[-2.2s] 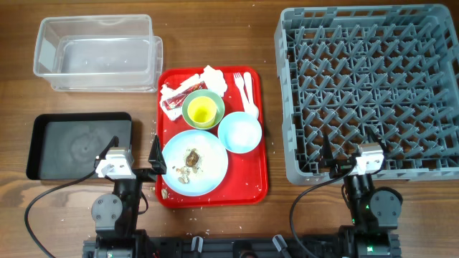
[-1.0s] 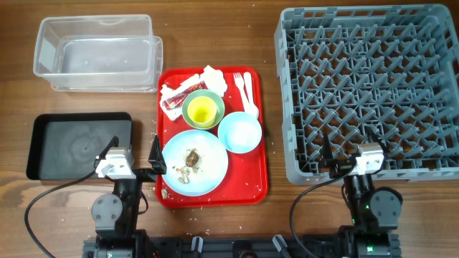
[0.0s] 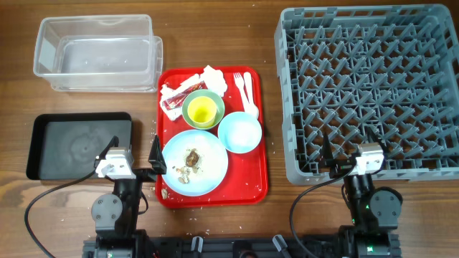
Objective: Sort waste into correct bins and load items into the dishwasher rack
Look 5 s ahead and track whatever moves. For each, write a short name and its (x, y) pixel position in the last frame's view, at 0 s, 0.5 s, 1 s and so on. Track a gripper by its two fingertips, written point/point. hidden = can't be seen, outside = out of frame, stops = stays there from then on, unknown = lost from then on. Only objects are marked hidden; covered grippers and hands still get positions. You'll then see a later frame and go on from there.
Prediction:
robot's left gripper: (117, 138)/(155, 137) (141, 135)/(176, 146) (176, 147)/(202, 174) (189, 157)/(209, 189) (192, 162)/(206, 185) (197, 169)/(200, 174) (194, 165)/(196, 169) (169, 145)/(182, 147) (109, 161)/(140, 139) (73, 166)/(103, 135) (86, 122)/(124, 98)

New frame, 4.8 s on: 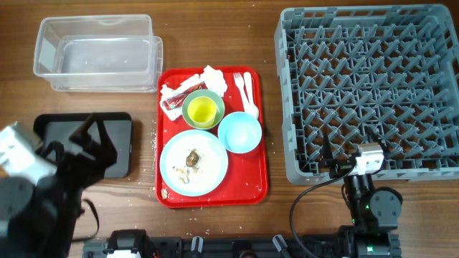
red snack wrapper: (184, 95) (184, 95) (184, 95) (184, 95) (184, 96) (185, 99) (189, 102) (191, 105) (191, 105) (191, 103) (191, 99)
light blue bowl: (240, 133) (240, 133) (240, 133) (240, 133) (240, 133) (241, 133) (244, 143) stops
green bowl: (203, 110) (203, 110) (203, 110) (203, 110) (203, 110) (205, 111) (212, 115) stops
yellow cup: (202, 111) (202, 111) (202, 111) (202, 111) (202, 111) (204, 113) (213, 117) stops
robot's left gripper: (60, 137)/(98, 112) (105, 98)/(140, 77) (144, 77)/(173, 65) (165, 78)/(185, 73) (173, 88)/(192, 87) (174, 93)/(192, 93) (173, 100)/(195, 101) (169, 96)/(197, 98) (164, 109)/(188, 113) (167, 99)/(185, 105) (167, 107)/(188, 117)

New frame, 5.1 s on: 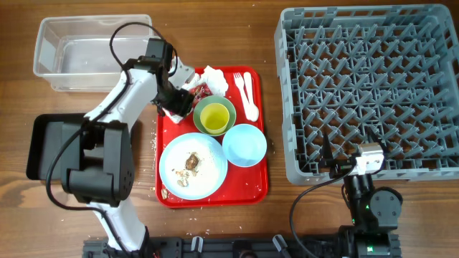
red snack wrapper: (191, 98) (191, 97) (186, 82) (143, 53) (100, 25) (92, 37) (97, 52) stops
large white napkin: (184, 97) (186, 97) (188, 85) (139, 58) (91, 30) (82, 44) (89, 62) stops
small crumpled white napkin: (214, 81) (216, 80) (196, 68) (188, 70) (179, 72) (176, 72) (176, 72) (177, 73) (177, 75) hidden hidden
robot's left gripper: (169, 101)/(190, 111) (179, 99)/(186, 102) (180, 92)/(180, 92) (179, 78)/(179, 78) (107, 32)/(107, 32) (91, 44)/(105, 24) (169, 58)/(186, 53) (172, 69)/(186, 65) (174, 81)/(186, 78) (189, 73)/(189, 73) (102, 35)/(109, 28)

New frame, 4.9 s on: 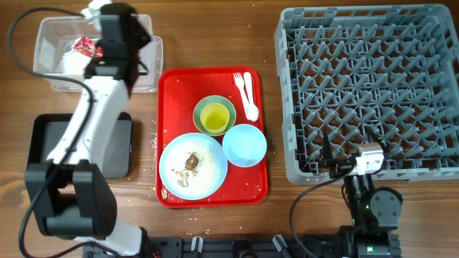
robot's left gripper: (122, 28)/(125, 26) (96, 47)/(114, 28) (79, 114)/(107, 83) (58, 154)/(79, 115) stops
robot's right gripper: (326, 134)/(367, 129) (326, 134)/(367, 129) (326, 134)/(367, 129) (326, 134)/(367, 129) (321, 134)/(363, 124) (289, 200)/(321, 161) (298, 128)/(328, 79) (284, 126)/(277, 83) (283, 50)/(293, 47) (241, 102)/(281, 90) (216, 159)/(242, 146)

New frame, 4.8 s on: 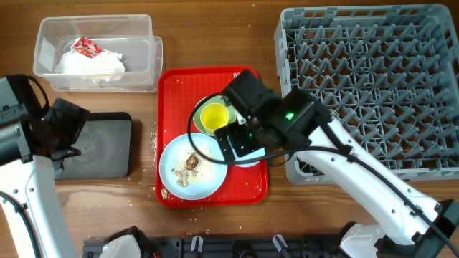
light blue bowl: (245, 145) hidden (245, 145) (245, 145) (245, 145) (245, 145) hidden (325, 73) (323, 51) (332, 48) (332, 67)
robot's right gripper: (222, 147)/(258, 131) (222, 164)/(237, 156) (229, 166)/(238, 161) (230, 167)/(240, 160) (231, 167)/(239, 159) (233, 165)/(237, 162) (237, 167)/(238, 167) (298, 93)/(298, 93) (328, 43)/(328, 43) (336, 41)/(336, 41) (346, 58)/(345, 58)

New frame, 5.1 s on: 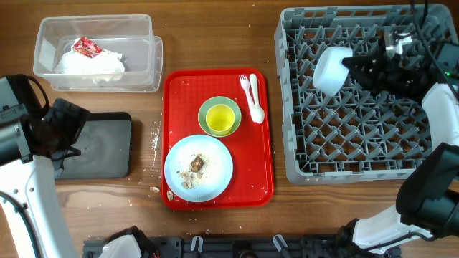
light blue bowl: (332, 71) (328, 75) (323, 80) (335, 87) (337, 108) stops
robot's right gripper: (343, 62)/(343, 62) (332, 68)/(332, 68) (328, 73)/(328, 73) (357, 75)/(359, 80) (354, 85)/(358, 88) (264, 92)/(275, 91) (196, 125)/(217, 114) (197, 128)/(214, 118) (207, 128)/(212, 126) (206, 112)/(206, 111) (203, 122)/(211, 118)

